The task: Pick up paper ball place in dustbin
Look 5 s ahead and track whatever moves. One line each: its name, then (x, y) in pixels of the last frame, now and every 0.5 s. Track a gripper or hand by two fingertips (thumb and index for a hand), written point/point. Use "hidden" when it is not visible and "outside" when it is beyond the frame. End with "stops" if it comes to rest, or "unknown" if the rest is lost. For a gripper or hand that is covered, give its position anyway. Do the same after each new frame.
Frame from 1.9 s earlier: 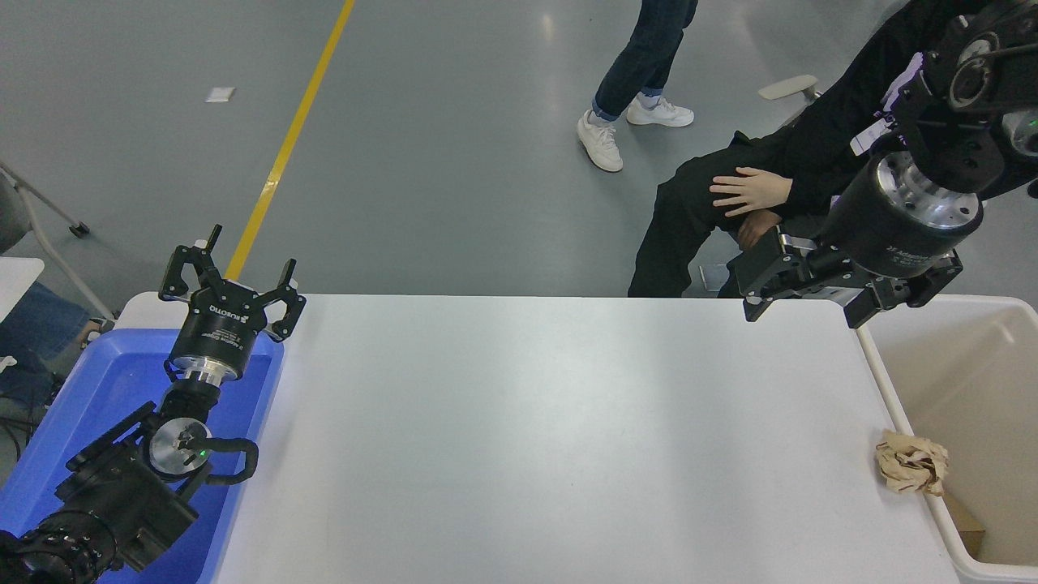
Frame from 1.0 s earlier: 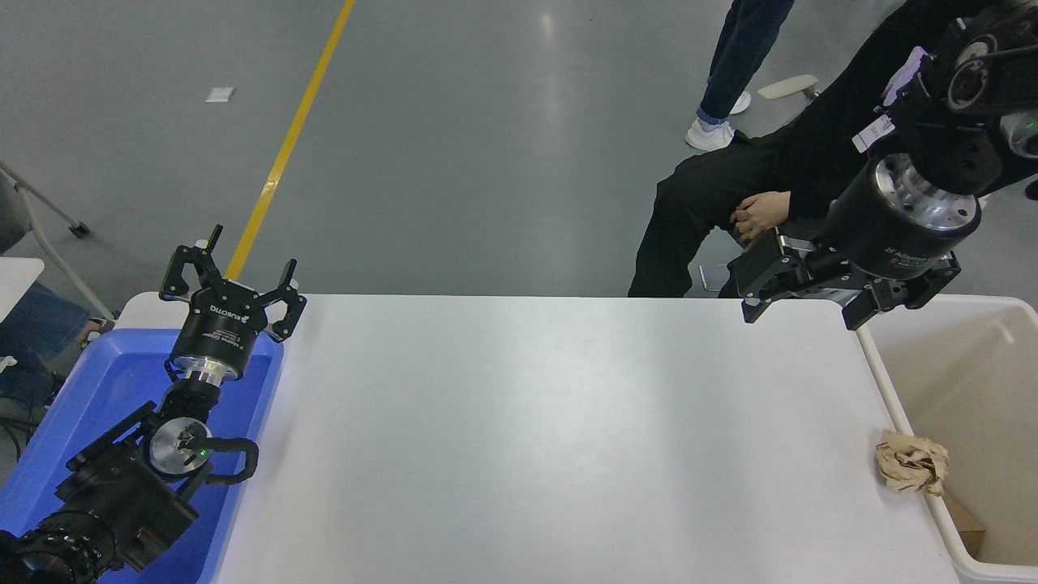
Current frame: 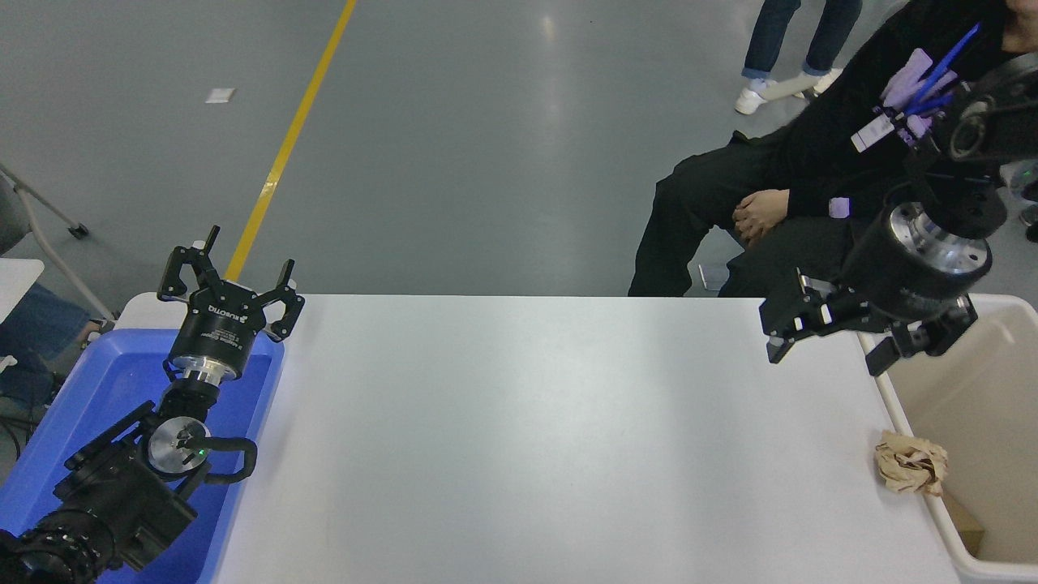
crumpled brown paper ball: (911, 462) (911, 462) (911, 462) (909, 462) (908, 463) (906, 462) (903, 461) (901, 462) (903, 463) (903, 457) (893, 436)
robot's right gripper: (778, 349)/(870, 361) (850, 362)/(931, 382) (912, 412)/(989, 441) (905, 435)/(975, 474) (884, 439)/(949, 482) (873, 443)/(937, 486) (897, 459)/(913, 470) (898, 468)/(898, 468) (900, 469)/(900, 469) (909, 458)/(909, 458) (891, 434)/(891, 434)

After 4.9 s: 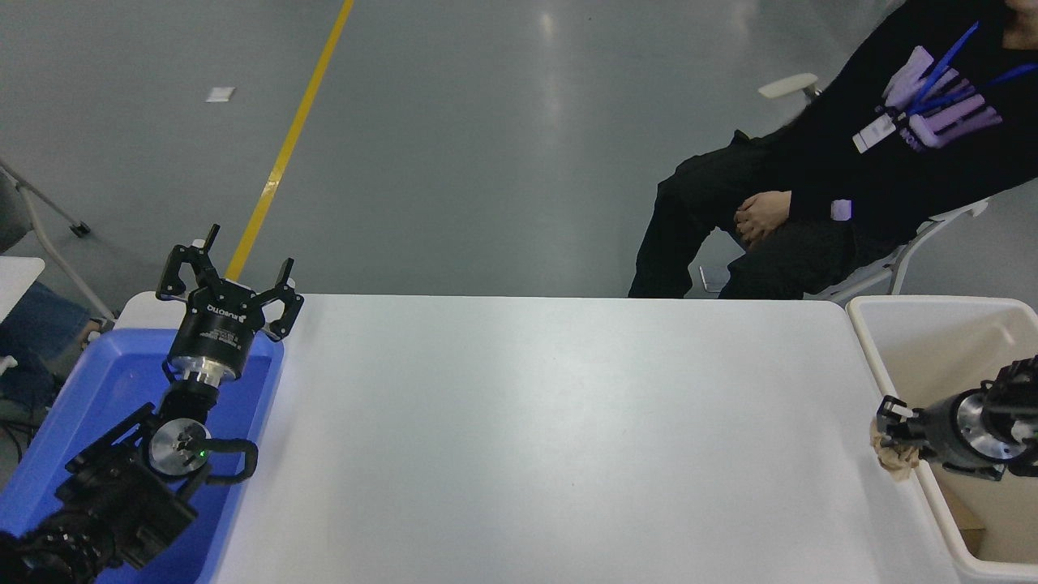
crumpled brown paper ball: (898, 446) (863, 379) (868, 305) (917, 282) hidden hidden (1035, 417) (1032, 421) (1033, 424) (1035, 427) hidden
human hand on the right: outside outside (868, 152)/(871, 167) (889, 155)/(886, 166) (904, 161)/(895, 169) (901, 164)/(891, 172) (903, 162)/(894, 169) stops
robot's right gripper: (895, 439)/(895, 439) (856, 397)/(856, 397) (881, 286)/(881, 286) (907, 274)/(907, 274) (1003, 321)/(1003, 321) outside outside outside (1023, 393)/outside (1036, 381)/outside outside

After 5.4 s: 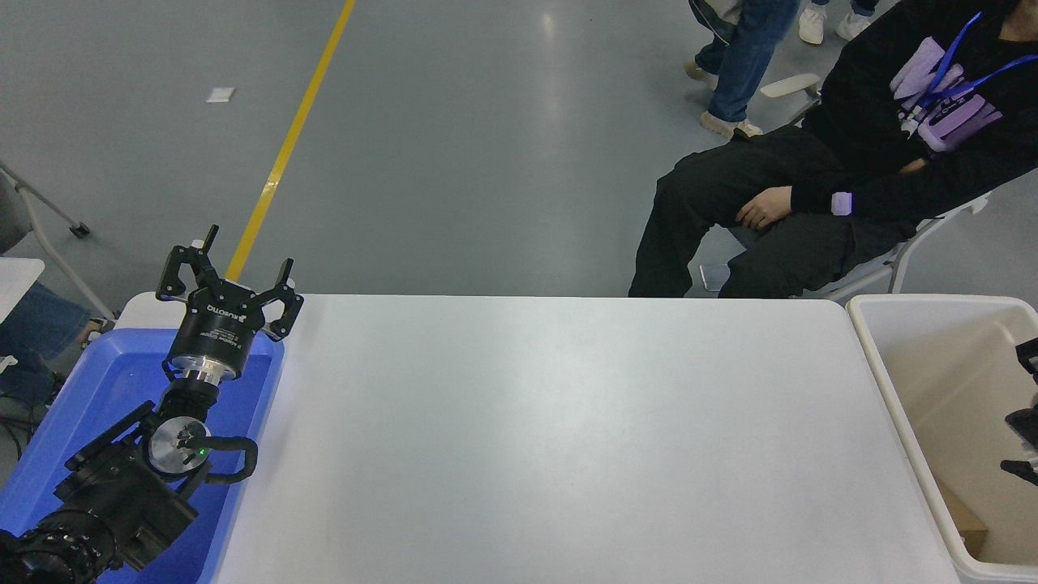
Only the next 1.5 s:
robot's right gripper: outside outside (945, 300)/(1020, 338) (804, 253)/(891, 271)

